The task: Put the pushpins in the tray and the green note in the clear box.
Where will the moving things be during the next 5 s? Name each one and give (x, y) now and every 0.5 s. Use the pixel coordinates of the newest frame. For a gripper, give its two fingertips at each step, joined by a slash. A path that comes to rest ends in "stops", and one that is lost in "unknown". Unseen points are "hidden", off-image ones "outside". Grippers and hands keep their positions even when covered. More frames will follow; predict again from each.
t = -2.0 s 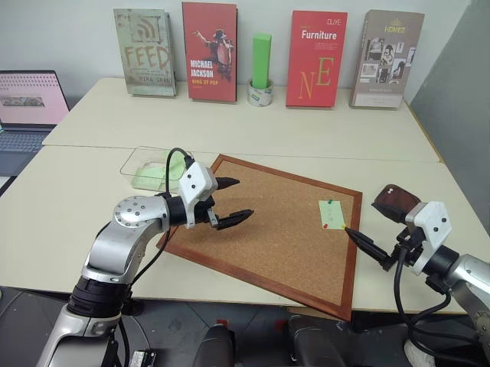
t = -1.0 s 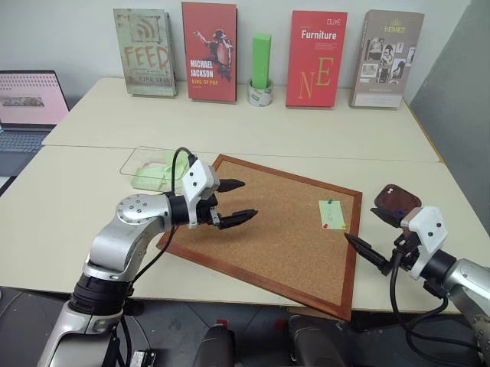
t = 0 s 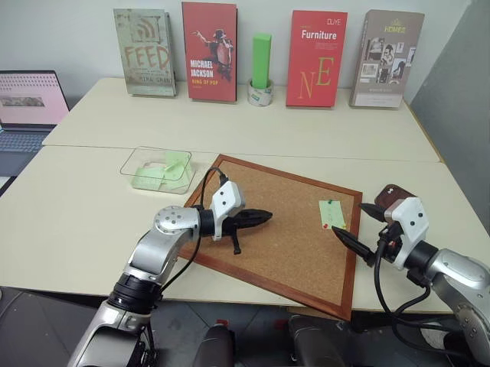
green pushpin: (330, 202) (330, 202) (330, 202) (330, 202) (329, 201) (335, 191) hidden hidden hidden hidden (401, 210)
left gripper: (272, 216)/(272, 213) (276, 218)/(276, 216) (274, 226)/(274, 224) stops
right gripper: (332, 226)/(359, 204) (332, 225)/(359, 203) (328, 206)/(353, 190) (324, 202)/(340, 192) (326, 200)/(330, 197) (332, 189)/(334, 186) (371, 201)/(373, 198) (389, 204)/(395, 200) (381, 200)/(393, 194) (362, 210)/(385, 202) (340, 224)/(356, 215)

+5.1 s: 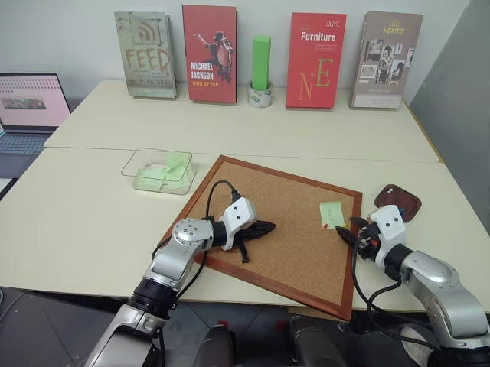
yellow pushpin: (344, 226) (344, 226) (354, 205) hidden hidden hidden hidden (394, 202) stops
green note: (332, 215) (332, 215) (332, 215) (332, 215) (332, 215) (332, 215) (332, 215) (332, 215) (332, 215) (328, 203) (322, 174)
left gripper: (276, 226)/(275, 224) (276, 226)/(275, 225) (276, 226)/(275, 224) (276, 226)/(276, 224) (276, 227)/(276, 225) (276, 227)/(276, 225) (276, 227)/(276, 225) (276, 226)/(276, 225) (276, 226)/(276, 225) (267, 220)/(267, 219) (255, 187)/(253, 182)
right gripper: (335, 226)/(350, 218) (340, 226)/(345, 222) (352, 205)/(355, 202) (383, 200)/(385, 197) (385, 202)/(393, 198) (372, 205)/(388, 198) (352, 210)/(373, 201) (319, 223)/(334, 214) (321, 224)/(326, 220) (320, 210)/(322, 208) (312, 187)/(314, 184)

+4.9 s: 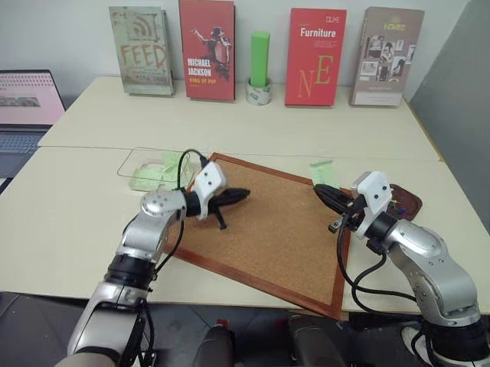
red pushpin: hidden (309, 182) (300, 183) (296, 182) (295, 181) (291, 178) hidden hidden hidden hidden hidden
green note: (324, 176) (315, 167) (307, 165) (302, 164) (303, 165) (294, 163) (282, 161) (285, 170) (276, 165) (212, 145) (145, 146)
left gripper: (250, 193)/(250, 190) (278, 163)/(269, 151) (298, 168)/(285, 159) (302, 167)/(289, 163) (299, 163)/(294, 162) (290, 159)/(288, 157) (278, 154)/(276, 153) (282, 163)/(280, 161) (273, 158)/(271, 156) (211, 139)/(209, 137) (147, 141)/(145, 138)
right gripper: (313, 188)/(315, 185) (306, 183)/(308, 180) (298, 184)/(300, 180) (294, 183)/(295, 180) (293, 183)/(294, 179) (304, 182)/(306, 177) (372, 193)/(375, 190) (392, 208)/(396, 204) (378, 201)/(389, 190) (315, 190)/(331, 166) (276, 201)/(286, 173)

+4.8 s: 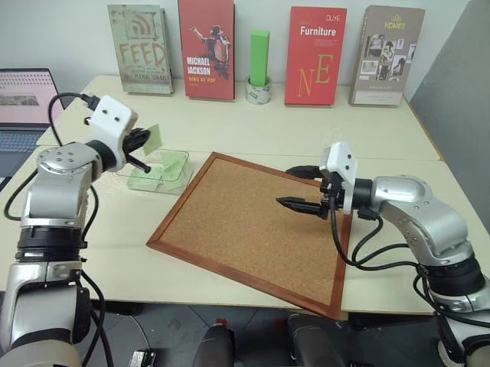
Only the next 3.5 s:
green note: (150, 140) (139, 154) (145, 158) (151, 162) (151, 159) (139, 159) (166, 165) (173, 167)
left gripper: (150, 134)/(149, 131) (142, 151)/(139, 147) (158, 164)/(141, 149) (169, 174)/(145, 153) (170, 171)/(145, 151) (161, 164)/(134, 148) (160, 176)/(137, 158) (159, 161)/(135, 143)

